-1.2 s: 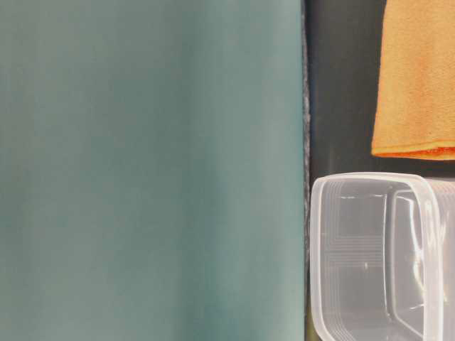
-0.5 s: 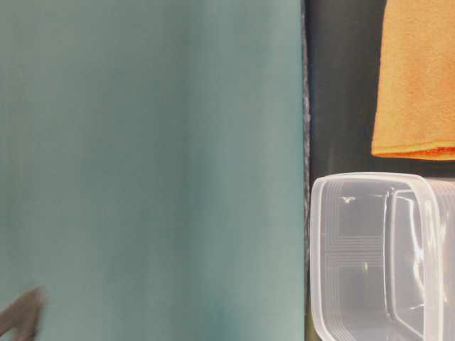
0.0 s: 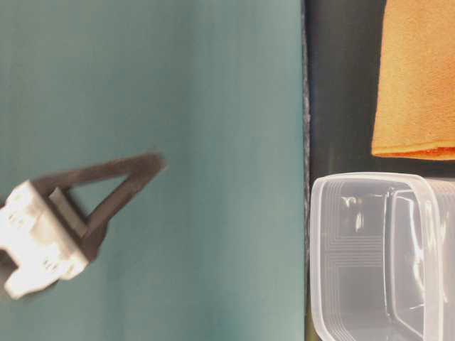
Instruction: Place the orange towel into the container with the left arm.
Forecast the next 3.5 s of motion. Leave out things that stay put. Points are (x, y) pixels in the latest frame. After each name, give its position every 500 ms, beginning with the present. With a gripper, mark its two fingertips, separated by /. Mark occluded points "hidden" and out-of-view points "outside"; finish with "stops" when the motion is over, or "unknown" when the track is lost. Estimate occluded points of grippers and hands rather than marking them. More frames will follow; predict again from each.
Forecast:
orange towel: (418, 81) (418, 81) (418, 81) (376, 120) (305, 186) (233, 253) (302, 258) (345, 261)
black robot gripper: (158, 154)/(164, 163) (340, 64)/(342, 74) (439, 42)/(440, 52) (399, 91)/(400, 101) (304, 177)/(306, 185) (208, 263)/(212, 270) (262, 275)/(265, 282) (295, 283)/(299, 290)

